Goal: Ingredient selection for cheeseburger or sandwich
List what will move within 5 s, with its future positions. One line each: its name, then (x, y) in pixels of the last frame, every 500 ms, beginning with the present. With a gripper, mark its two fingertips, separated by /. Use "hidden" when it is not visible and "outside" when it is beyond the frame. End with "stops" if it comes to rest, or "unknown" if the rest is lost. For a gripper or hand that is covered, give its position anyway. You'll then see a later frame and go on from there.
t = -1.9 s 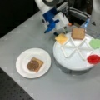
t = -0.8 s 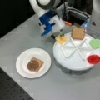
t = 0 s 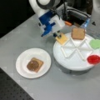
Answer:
yellow cheese slice: (62, 39) (61, 38) (60, 38) (59, 37) (52, 38) (44, 43) (36, 52) (26, 62) (27, 62) (30, 62) (30, 62)
gripper: (58, 39)/(60, 38) (59, 38)/(60, 38) (58, 37)/(58, 37) (57, 37)/(58, 36) (51, 37)/(51, 37) (42, 41)/(42, 41) (33, 53)/(33, 52) (24, 62)/(24, 62) (24, 62)/(24, 62) (27, 61)/(27, 61) (28, 61)/(28, 61)

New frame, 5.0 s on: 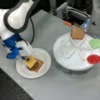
yellow cheese slice: (30, 62) (30, 62) (31, 63) (32, 63) (33, 64) (33, 64) (34, 64) (34, 65) (36, 65) stops
gripper: (28, 61)/(28, 61) (28, 61)/(28, 61) (29, 62)/(29, 62) (29, 62)/(30, 62) (30, 61)/(30, 61) (31, 62)/(31, 62) (32, 63)/(32, 63) (32, 63)/(32, 63) (29, 62)/(35, 63) (28, 63)/(36, 63) (30, 58)/(39, 59)

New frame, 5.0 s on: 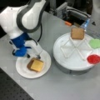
gripper: (30, 58)/(39, 59) (40, 49)/(49, 52) (54, 43)/(64, 48) (66, 36)/(77, 42) (70, 39)/(83, 45) (67, 45)/(79, 52) (68, 43)/(80, 49) (70, 43)/(81, 49) (70, 44)/(82, 50) (71, 43)/(83, 49) (73, 43)/(85, 49)

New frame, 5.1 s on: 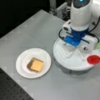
brown bread slice: hidden hidden hidden hidden hidden hidden hidden (67, 35) (62, 37) stops
red tomato slice: (94, 60) (94, 60) (94, 60) (94, 60) (94, 60) (94, 60) (97, 55) (97, 49) (96, 45) stops
gripper: (73, 43)/(85, 49) (72, 43)/(84, 49) (71, 44)/(83, 50) (71, 45)/(83, 51) (72, 45)/(83, 51) (72, 45)/(83, 51) (70, 46)/(84, 49) (70, 48)/(83, 47) (69, 51)/(82, 47) stops

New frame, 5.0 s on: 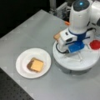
gripper: (69, 51)/(82, 47) (70, 49)/(83, 45) (70, 47)/(83, 44) (70, 37)/(85, 37) (67, 29)/(81, 33) (60, 24)/(71, 27) (59, 25)/(70, 29) (57, 28)/(66, 30) (58, 28)/(67, 28) (58, 29)/(66, 29) (56, 32)/(63, 32)

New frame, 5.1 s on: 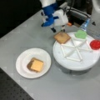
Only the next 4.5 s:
brown bread slice: (62, 37) (62, 37) (62, 37) (62, 37) (62, 38) (62, 38) (62, 37) (62, 37) (61, 38) (60, 38)
green lettuce leaf: (81, 35) (81, 35) (81, 35) (81, 35) (81, 35) (81, 35) (81, 35) (81, 35) (79, 34) (77, 34)
red tomato slice: (96, 45) (96, 45) (96, 45) (96, 45) (96, 45) (96, 45) (96, 45) (96, 45) (95, 43) (94, 42)
gripper: (56, 32)/(63, 32) (56, 34)/(64, 33) (57, 36)/(63, 34) (57, 36)/(63, 34) (57, 36)/(64, 34) (58, 36)/(63, 35) (60, 35)/(61, 35) (60, 35)/(61, 35) (59, 35)/(61, 35) (58, 37)/(59, 36)

